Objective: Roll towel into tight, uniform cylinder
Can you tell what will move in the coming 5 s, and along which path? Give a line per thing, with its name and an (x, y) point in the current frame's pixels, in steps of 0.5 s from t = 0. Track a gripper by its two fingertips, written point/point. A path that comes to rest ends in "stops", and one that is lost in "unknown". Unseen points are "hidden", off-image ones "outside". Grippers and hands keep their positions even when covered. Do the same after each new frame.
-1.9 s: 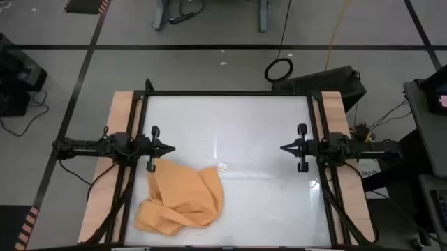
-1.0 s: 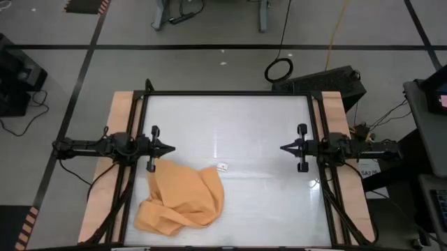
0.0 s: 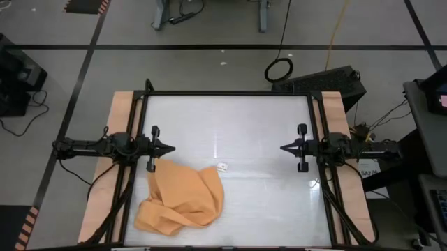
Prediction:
robot's left gripper: (176, 150)/(176, 150) (176, 150)/(176, 150) (176, 150)/(176, 150) (176, 150)/(176, 150) (176, 150)/(176, 150) (176, 150)/(176, 150) (175, 149)/(175, 149) (175, 148)/(175, 148) (157, 131)/(157, 131) (170, 142)/(170, 143) (185, 160)/(185, 160)
robot's right gripper: (280, 148)/(280, 148) (280, 148)/(280, 148) (280, 148)/(280, 148) (280, 147)/(280, 147) (280, 148)/(280, 148) (284, 145)/(284, 145) (286, 132)/(286, 132) (267, 134)/(267, 134) (254, 143)/(254, 143) (249, 152)/(249, 152) (233, 164)/(233, 162)

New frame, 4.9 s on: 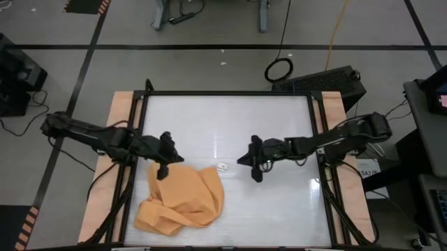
orange towel: (180, 197) (180, 197) (180, 197) (180, 197) (180, 197) (181, 194) (182, 190) (190, 177) (195, 172) (198, 170) (201, 168)
robot's left gripper: (184, 160)/(184, 160) (187, 160)/(187, 160) (188, 160)/(188, 160) (188, 159)/(188, 159) (189, 159)/(189, 159) (189, 158)/(189, 158) (196, 151)/(196, 153) (202, 132)/(205, 142) (216, 128)/(219, 140) (227, 140)/(226, 150) (228, 143)/(228, 144)
robot's right gripper: (237, 162)/(237, 161) (213, 172)/(214, 166) (212, 173)/(212, 168) (214, 167)/(214, 166) (213, 173)/(213, 165) (214, 171)/(215, 168) (218, 152)/(218, 151) (226, 132)/(227, 132) (231, 127)/(231, 127) (231, 128)/(231, 128) (234, 130)/(234, 130)

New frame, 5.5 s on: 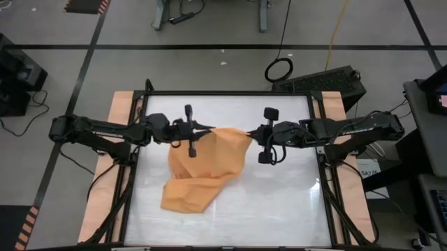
orange towel: (204, 167) (209, 166) (211, 166) (212, 167) (213, 168) (213, 165) (214, 174) stops
robot's left gripper: (216, 130)/(216, 130) (216, 158)/(215, 166) (211, 122)/(213, 129) (202, 133)/(204, 139) (202, 141)/(202, 141) (199, 127)/(199, 127) (186, 164)/(186, 164) (188, 167)/(189, 174) (188, 179)/(185, 186) (190, 148)/(192, 154) (188, 147)/(191, 157)
robot's right gripper: (248, 134)/(248, 134) (257, 130)/(257, 130) (258, 131)/(258, 131) (263, 139)/(263, 139) (260, 142)/(260, 142) (257, 144)/(257, 143) (269, 145)/(269, 145) (270, 152)/(270, 152) stops

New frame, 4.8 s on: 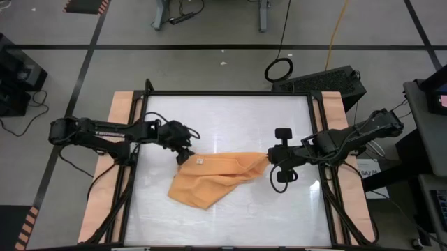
orange towel: (214, 175) (214, 176) (215, 167) (215, 160) stops
robot's left gripper: (191, 146)/(194, 154) (190, 153)/(191, 161) (196, 148)/(197, 148) (194, 142)/(194, 145) (195, 132)/(197, 140) (198, 137)/(199, 143) (198, 134)/(199, 134) (196, 133)/(198, 140) (196, 134)/(197, 135) stops
robot's right gripper: (268, 155)/(268, 155) (267, 156)/(267, 155) (266, 148)/(266, 148) (265, 145)/(265, 145) stops

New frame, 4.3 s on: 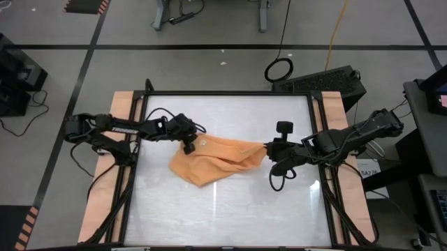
orange towel: (214, 158) (214, 157) (214, 157) (214, 157) (213, 161) (212, 164) (212, 164) (212, 164) (212, 164) (210, 165) (205, 176)
robot's left gripper: (197, 132)/(198, 136) (195, 133)/(196, 136) (199, 134)/(199, 134) (196, 129)/(196, 130) (196, 144)/(196, 145) (196, 143)/(196, 149) (189, 145)/(191, 150) (188, 143)/(190, 148) (189, 147)/(190, 148) (194, 157)/(195, 157) (185, 171)/(185, 171)
robot's right gripper: (265, 145)/(265, 145) (265, 145)/(265, 145) (265, 145)/(265, 145) (265, 145)/(265, 145) (263, 148)/(263, 148) (262, 149)/(262, 149) (262, 149)/(262, 149) (262, 149)/(262, 149) (262, 149)/(262, 149) (255, 158)/(254, 158) (259, 190)/(259, 190)

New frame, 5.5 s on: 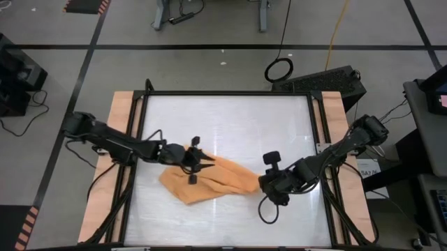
robot's left gripper: (216, 160)/(215, 165) (240, 171)/(238, 179) (240, 175)/(239, 180) (242, 148)/(242, 149) (235, 153)/(235, 153) (233, 171)/(233, 171) (232, 176)/(232, 176) (230, 172)/(230, 172) stops
robot's right gripper: (264, 176)/(264, 176) (262, 164)/(262, 164) (263, 162)/(263, 162) (267, 154)/(267, 154) (264, 161)/(268, 151) (254, 171)/(257, 157) (241, 177)/(237, 165) (240, 180)/(237, 173) (247, 195)/(244, 189) (247, 193)/(245, 185) (251, 195)/(250, 184)

